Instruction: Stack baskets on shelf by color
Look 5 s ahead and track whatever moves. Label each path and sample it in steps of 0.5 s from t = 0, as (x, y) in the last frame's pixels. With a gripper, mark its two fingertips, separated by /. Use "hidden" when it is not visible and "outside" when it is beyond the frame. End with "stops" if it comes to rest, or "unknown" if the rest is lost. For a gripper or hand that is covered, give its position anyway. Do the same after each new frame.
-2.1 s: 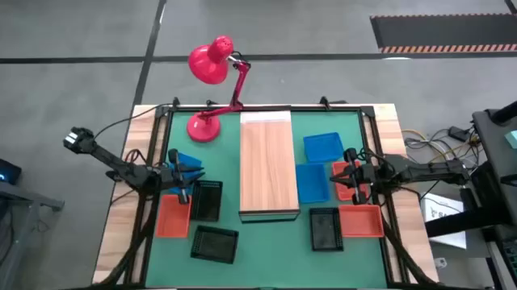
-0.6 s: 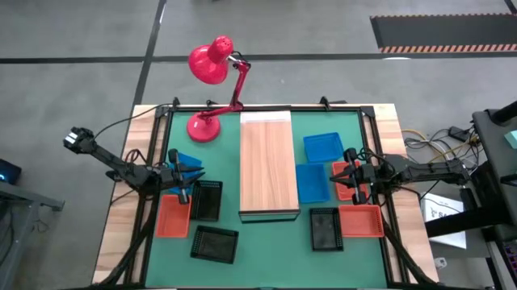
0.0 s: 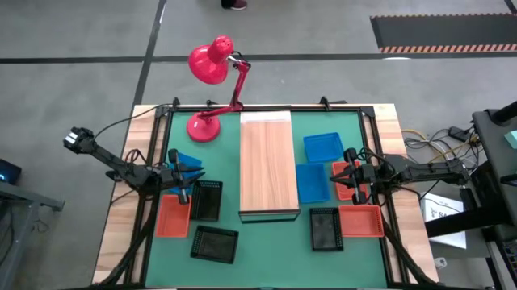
robot's left gripper: (206, 171)/(206, 174) (206, 171)/(206, 174) (206, 171)/(206, 174) (206, 171)/(206, 174) (203, 170)/(203, 173) (202, 173)/(201, 176) (204, 164)/(204, 166) (216, 167)/(217, 169) (204, 175)/(206, 176) (181, 178)/(184, 179) (189, 169)/(194, 171)
robot's right gripper: (327, 181)/(327, 181) (327, 181)/(327, 181) (327, 181)/(327, 181) (327, 181)/(327, 181) (327, 181)/(327, 181) (335, 171)/(335, 171) (335, 166)/(335, 166) (345, 155)/(345, 155) stops

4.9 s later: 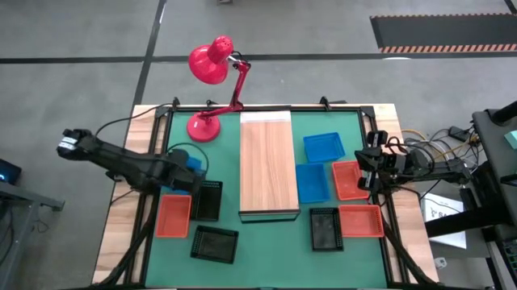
red plastic basket: (173, 216) (173, 216) (173, 216) (173, 216) (173, 216) (173, 216) (173, 216) (173, 214) (168, 212) (188, 208) (242, 181)
robot's left gripper: (187, 171)/(191, 172) (188, 169)/(196, 172) (188, 172)/(196, 175) (188, 180)/(196, 183) (185, 207)/(193, 210) (178, 230)/(186, 232) (179, 229)/(187, 232) (183, 230)/(184, 231) (173, 227)/(173, 227) (185, 228)/(185, 228) (232, 204)/(232, 204)

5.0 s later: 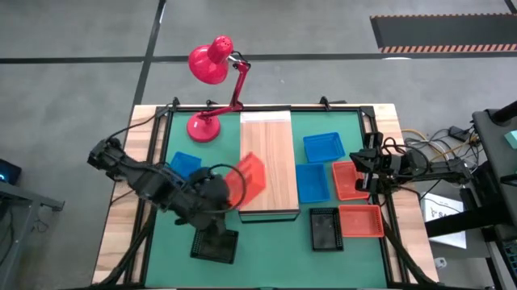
red plastic basket: (242, 181) (265, 164) (267, 161) (269, 162) (269, 162) (269, 162) (269, 146) stops
robot's left gripper: (232, 204)/(232, 204) (253, 185)/(253, 185) (256, 180)/(256, 180) (255, 177)/(256, 181) (261, 180)/(261, 184) (263, 192)/(263, 192) (262, 164)/(262, 164) (259, 189)/(259, 189) (250, 188)/(250, 188) (244, 182)/(244, 183) (243, 182)/(243, 182)
robot's right gripper: (341, 157)/(341, 157) (340, 157)/(340, 157) (339, 158)/(339, 158) (339, 158)/(339, 158) (339, 158)/(339, 158) (338, 158)/(338, 158) (338, 158)/(338, 158) (336, 159)/(336, 159) (328, 160)/(328, 160) (305, 164)/(305, 164) (286, 180)/(286, 180)

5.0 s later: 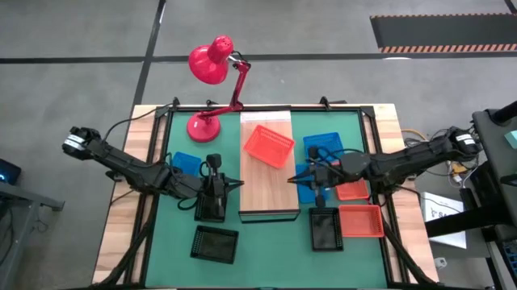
red plastic basket: (269, 146) (269, 146) (269, 143) (264, 136) (264, 136) (264, 136) (264, 135) (264, 135) (264, 132) stops
robot's left gripper: (243, 182)/(243, 182) (243, 182)/(243, 182) (242, 182)/(242, 182) (242, 182)/(242, 183) (243, 182)/(243, 182) (244, 182)/(244, 182) (248, 169)/(248, 169) (246, 150)/(247, 150) (245, 145)/(245, 145) (246, 149)/(246, 149) (225, 183)/(225, 183)
robot's right gripper: (286, 180)/(286, 180) (273, 175)/(273, 175) (280, 160)/(280, 160) (283, 146)/(283, 146) (281, 152)/(281, 152) (285, 158)/(285, 158) (285, 169)/(285, 169) (281, 152)/(281, 152) (283, 145)/(283, 145) (285, 145)/(285, 145) (287, 163)/(287, 163)

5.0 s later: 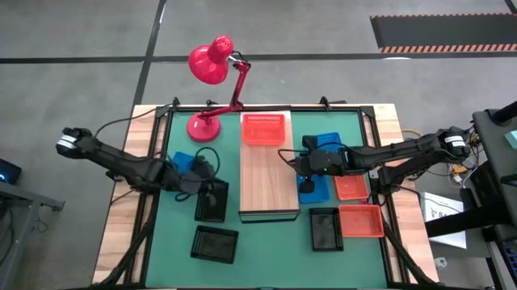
blue plastic basket: (181, 173) (181, 173) (181, 173) (181, 173) (181, 173) (181, 173) (181, 172) (181, 170) (189, 169) (200, 179) (210, 189)
robot's left gripper: (225, 183)/(225, 183) (185, 181)/(185, 181) (191, 183)/(191, 183) (191, 186)/(195, 190) (188, 180)/(195, 185) (186, 180)/(193, 184) (186, 182)/(190, 185) (186, 182)/(186, 182) (193, 184)/(193, 184) (199, 200)/(199, 200) (204, 208)/(204, 208)
robot's right gripper: (287, 163)/(287, 163) (287, 166)/(287, 166) (287, 166)/(287, 166) (287, 167)/(287, 167) (287, 167)/(287, 167) (287, 167)/(287, 167) (287, 167)/(287, 167) (287, 167)/(287, 167) (286, 171)/(286, 171) (294, 174)/(294, 174) (298, 174)/(298, 174)

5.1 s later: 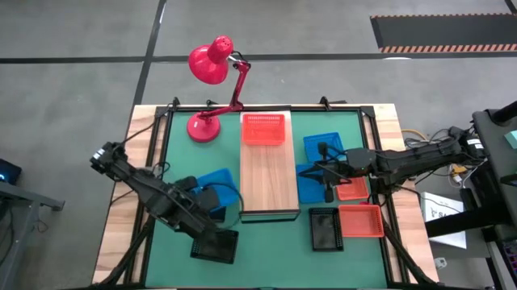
blue plastic basket: (212, 191) (227, 188) (244, 180) (262, 173) (265, 166) stops
robot's left gripper: (208, 210)/(208, 210) (220, 211)/(220, 211) (234, 198)/(234, 198) (252, 186)/(252, 186) (257, 180)/(257, 180) (258, 179)/(258, 179) (258, 178)/(258, 179) (256, 172)/(256, 182) (238, 164)/(239, 175) (233, 160)/(235, 171) (223, 156)/(226, 166)
robot's right gripper: (298, 174)/(298, 174) (298, 175)/(298, 175) (298, 175)/(298, 175) (302, 172)/(302, 172) (308, 171)/(308, 171) (308, 171)/(308, 171) (308, 171)/(308, 171) (308, 171)/(308, 171) (303, 160)/(303, 160) (287, 132)/(287, 132) (267, 124)/(267, 124)

